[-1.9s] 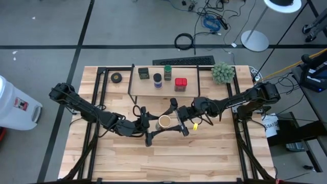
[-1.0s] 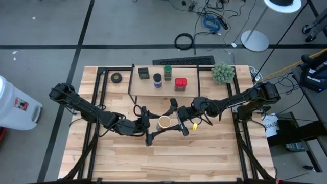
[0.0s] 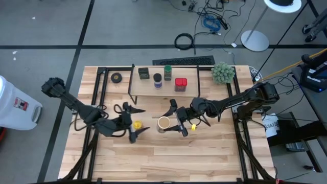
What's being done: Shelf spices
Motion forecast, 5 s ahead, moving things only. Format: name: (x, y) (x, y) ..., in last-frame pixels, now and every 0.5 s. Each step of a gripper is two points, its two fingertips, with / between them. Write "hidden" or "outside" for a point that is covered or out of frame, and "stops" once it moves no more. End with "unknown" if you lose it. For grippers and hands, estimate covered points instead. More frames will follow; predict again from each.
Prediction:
tan-lidded spice jar: (163, 124) (155, 125) (146, 127) stops
robot's right gripper: (163, 129)/(160, 118) (154, 130)/(151, 120) (145, 132)/(143, 123) (146, 130)/(145, 121) (147, 130)/(146, 121) (146, 130)/(145, 121) (146, 130)/(145, 121) (147, 132)/(146, 121) (151, 133)/(150, 122) (153, 134)/(153, 124) (153, 131)/(153, 127)

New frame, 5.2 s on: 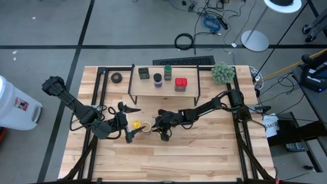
red-lidded spice tin: (180, 85) (180, 85) (180, 85) (180, 85) (180, 85) (180, 85) (180, 85) (180, 84) (182, 84) (186, 94) (191, 112)
robot's right gripper: (152, 130)/(152, 128) (154, 130)/(154, 128) (161, 123)/(161, 121) (176, 105)/(176, 102) (184, 83)/(186, 76) (183, 86)/(184, 75) (181, 87)/(182, 76) (181, 86)/(182, 78) (181, 86)/(182, 79) (186, 93)/(186, 86) (194, 113)/(192, 105)

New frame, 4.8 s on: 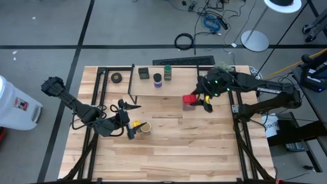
red-lidded spice tin: (189, 102) (195, 126) (193, 128) (192, 128) (191, 128) stops
robot's left gripper: (142, 107)/(147, 123) (142, 107)/(147, 123) (142, 107)/(147, 123) (142, 107)/(147, 123) (142, 107)/(147, 122) (143, 105)/(148, 120) (146, 102)/(152, 117) (146, 82)/(153, 97) (147, 69)/(152, 83) (153, 71)/(157, 86) (154, 70)/(158, 83)
robot's right gripper: (190, 104)/(189, 97) (197, 127)/(194, 120) (193, 131)/(192, 123) (193, 129)/(193, 122) (191, 131)/(191, 124) (190, 132)/(190, 124) (189, 131)/(189, 121) (188, 128)/(189, 117) (190, 126)/(190, 115) stops

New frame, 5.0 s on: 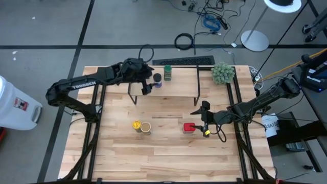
black-lidded purple spice jar: (158, 81) (158, 81) (158, 81) (158, 82) (158, 83) (158, 83) (158, 85) (157, 88) (159, 103) (161, 121) (172, 127)
robot's left gripper: (154, 70)/(158, 83) (155, 70)/(158, 83) (158, 72)/(161, 85) (160, 76)/(161, 86) (160, 77)/(161, 85) (160, 77)/(161, 85) (160, 79)/(161, 86) (159, 80)/(160, 87) (163, 100)/(163, 108) (166, 114)/(165, 122) (176, 122)/(175, 130)

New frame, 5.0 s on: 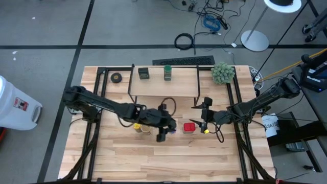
black-lidded purple spice jar: (172, 127) (177, 130) stops
robot's left gripper: (176, 122)/(175, 130) (181, 126)/(181, 134) (182, 124)/(182, 132) (182, 123)/(182, 131) (182, 124)/(182, 131) (182, 123)/(183, 132) (183, 124)/(183, 133) (184, 121)/(184, 131) (169, 117)/(170, 126) (161, 106)/(164, 115) (146, 99)/(150, 108)
robot's right gripper: (189, 119)/(191, 108) (190, 118)/(192, 107) (192, 120)/(193, 108) (192, 119)/(194, 108) (192, 120)/(194, 108) (192, 120)/(194, 108) (192, 120)/(194, 108) (190, 110)/(194, 98) (189, 85)/(192, 72) (176, 65)/(178, 53) (173, 66)/(173, 56)

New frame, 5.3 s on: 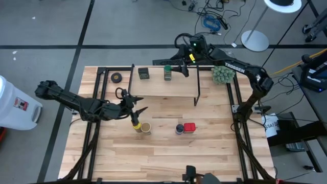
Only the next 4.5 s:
green-lidded spice jar: (168, 73) (168, 73) (168, 73) (167, 75) (173, 78) (188, 94) (202, 109) (204, 122) (202, 126) (201, 127)
robot's right gripper: (170, 69)/(170, 59) (167, 73)/(166, 64) (165, 74)/(165, 66) (163, 76)/(163, 70) (169, 79)/(169, 73) (187, 95)/(185, 88) (201, 110)/(199, 103) (201, 126)/(199, 120) (198, 127)/(198, 121) (198, 129)/(198, 122)

